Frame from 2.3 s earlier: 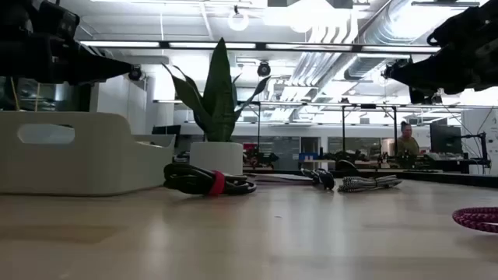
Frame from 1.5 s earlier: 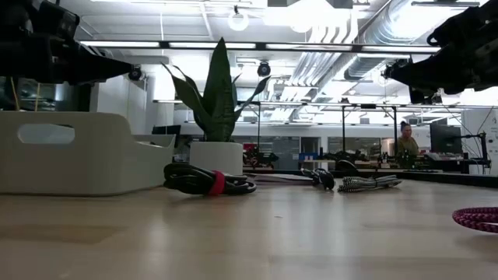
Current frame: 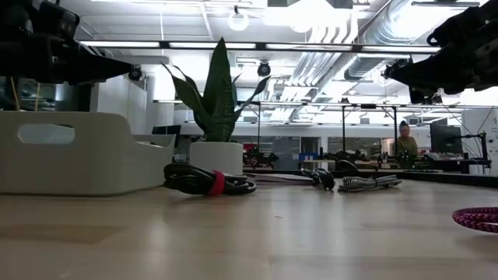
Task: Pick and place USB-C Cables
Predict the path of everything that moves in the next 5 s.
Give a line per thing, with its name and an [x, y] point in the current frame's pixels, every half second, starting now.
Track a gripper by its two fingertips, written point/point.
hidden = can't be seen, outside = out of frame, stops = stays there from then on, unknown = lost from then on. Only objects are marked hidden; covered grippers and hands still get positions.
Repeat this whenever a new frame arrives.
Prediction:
robot's right gripper: [391, 77]/[391, 77] [391, 77]/[391, 77] [391, 77]/[391, 77] [391, 77]/[391, 77] [391, 77]/[391, 77] [391, 77]/[391, 77] [391, 77]/[391, 77] [391, 77]/[391, 77] [396, 5]/[396, 5] [355, 45]/[353, 55] [363, 132]/[355, 132]

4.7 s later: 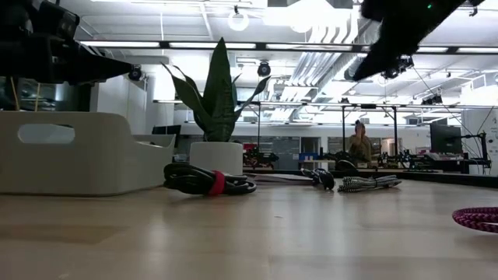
black-and-white braided cable: [370, 184] [370, 184] [370, 184] [378, 183] [387, 147] [324, 58] [286, 34] [252, 20] [218, 24] [205, 18] [200, 16]
robot's left gripper: [131, 68]/[131, 68] [131, 68]/[131, 68] [131, 68]/[131, 68] [131, 68]/[131, 68] [131, 68]/[131, 68] [132, 68]/[132, 68] [132, 66]/[132, 66] [119, 5]/[118, 4] [156, 14]/outside [203, 6]/outside [209, 4]/outside
robot's right gripper: [355, 77]/[352, 83] [372, 157]/[360, 154] [380, 192]/[366, 186] [386, 192]/[384, 192] [385, 149]/[385, 149] [317, 60]/[317, 61] [275, 34]/[275, 34] [246, 12]/[246, 12] [205, 21]/[205, 21] [192, 8]/[192, 8] [192, 13]/[192, 13]

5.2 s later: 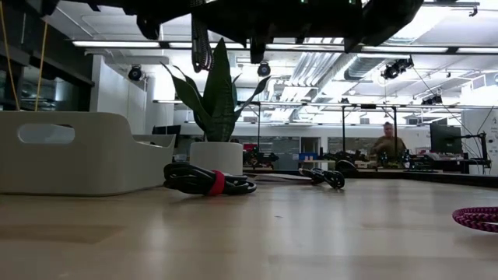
black-and-white braided cable: [200, 16] [189, 22] [133, 56] [117, 112] hidden hidden hidden hidden hidden hidden hidden
white plastic bin with handles: [84, 153] [84, 153] [84, 153] [82, 153] [74, 153] [69, 153] stops
robot's left gripper: [204, 4]/outside outside [144, 41]/[144, 41] [127, 115]/[127, 115] [115, 157]/[115, 157] [119, 159]/[120, 159] [117, 156]/[118, 157] [153, 56]/[153, 51] outside outside outside
robot's right gripper: [192, 13]/[192, 14] [192, 5]/[195, 19] outside/[216, 4] [233, 2]/[239, 16] [234, 6]/[240, 19] [234, 6]/[240, 20] [234, 8]/[240, 21] [245, 16]/[250, 28] [293, 37]/[298, 46] [306, 9]/[305, 25] [305, 11]/[305, 31]

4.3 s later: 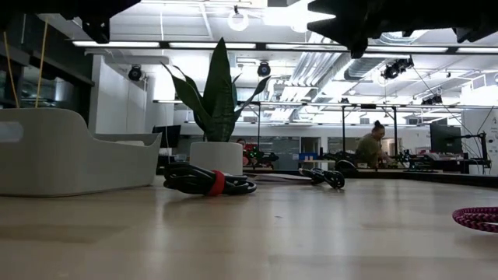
thin black bundled cable: [323, 178] [323, 178] [323, 178] [323, 178] [324, 178] [326, 178] [329, 177] [328, 177] [327, 177] [328, 177] [336, 176]
robot's right gripper: [306, 9]/[306, 25] [306, 8]/[305, 25] [313, 91]/[324, 100] [313, 154]/[327, 157] [317, 172]/[331, 175] [324, 176]/[340, 179] [325, 177]/[341, 181] [325, 177]/[341, 181] [325, 176]/[341, 180] [320, 188]/[336, 191] [328, 191]/[338, 191]

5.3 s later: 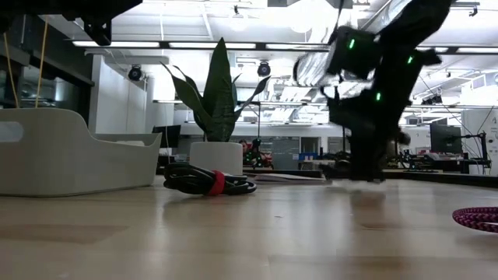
thin black bundled cable: [352, 173] [300, 58] hidden hidden hidden [228, 1] [228, 1] [223, 5] [177, 30] [154, 43] [150, 39]
robot's left gripper: outside outside outside outside outside outside outside outside [182, 10]/[182, 9] [156, 31]/[156, 30] [149, 26]/[149, 25]
robot's right gripper: [349, 178]/[350, 178] [295, 70]/[296, 71] [269, 7]/[269, 9] outside outside outside outside outside outside/[271, 2] [326, 37]/[340, 38] [373, 56]/[385, 63]

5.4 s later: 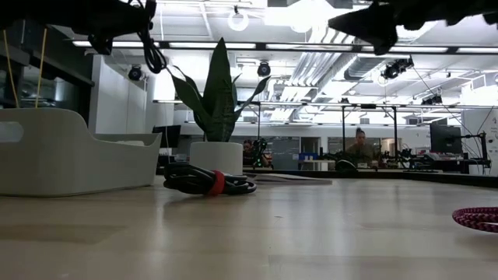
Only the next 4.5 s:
thin black bundled cable: [149, 33] [147, 37] [147, 37] [146, 38] [144, 34] [145, 35] [140, 48] [106, 95] [78, 131] hidden
robot's left gripper: [149, 22]/[149, 21] [149, 25]/[149, 24] [149, 24]/[149, 23] [148, 26]/[148, 25] [146, 20]/[145, 19] [147, 22]/[146, 21] [149, 30]/[149, 29] [113, 94]/[114, 93] [82, 146]/[82, 147] [98, 145]/[97, 148]
robot's right gripper: outside/[327, 23] [374, 26]/[369, 46] outside/[351, 19] [358, 35]/[353, 53] outside/[371, 23] [378, 16]/[367, 40] stops

